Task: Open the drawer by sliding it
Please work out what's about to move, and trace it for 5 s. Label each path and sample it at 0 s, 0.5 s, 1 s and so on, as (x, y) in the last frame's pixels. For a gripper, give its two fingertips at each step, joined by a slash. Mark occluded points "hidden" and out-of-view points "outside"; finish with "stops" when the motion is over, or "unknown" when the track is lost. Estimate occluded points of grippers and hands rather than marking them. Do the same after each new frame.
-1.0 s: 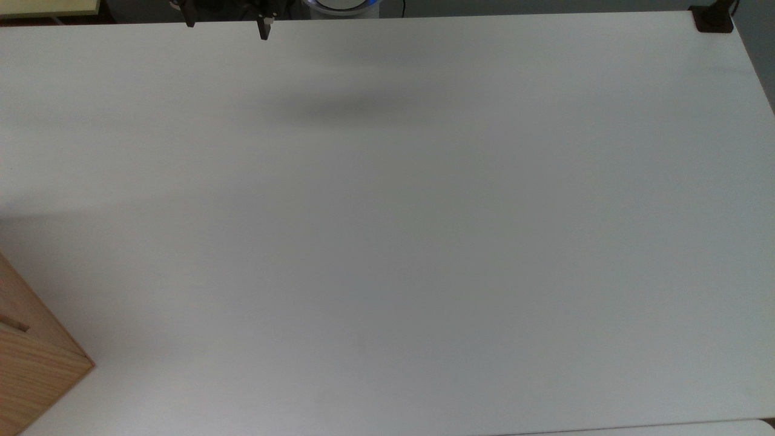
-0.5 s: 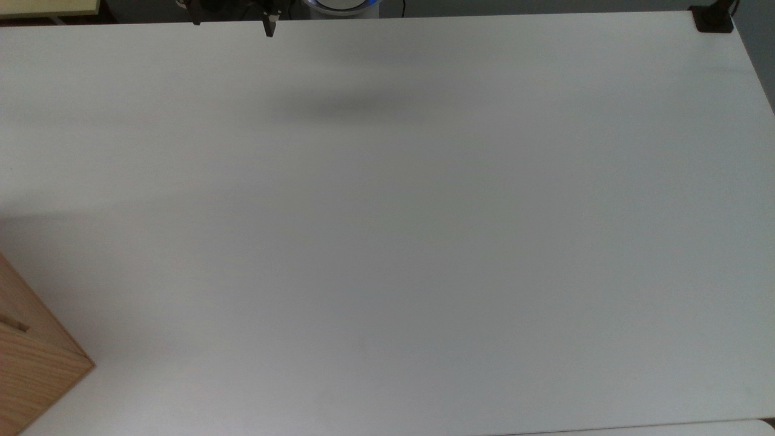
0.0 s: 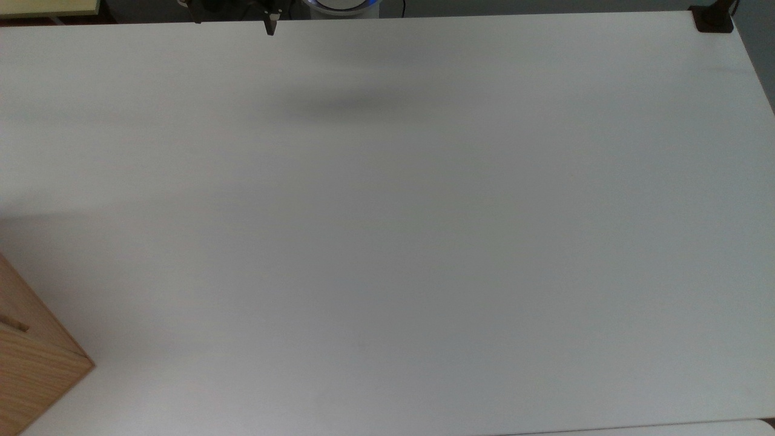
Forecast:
wooden drawer with black handle: (10, 321) (10, 321) (10, 321) (10, 321) (10, 321) (10, 321) (10, 321) (10, 321) (16, 286) (30, 232) (48, 186)
gripper: (203, 24)/(268, 37) (202, 23)/(268, 37) (175, 23)/(244, 26) (61, 59)/(145, 59) outside/(33, 149) outside/(3, 197) outside outside outside (12, 148)/(29, 150) (67, 79)/(82, 79)

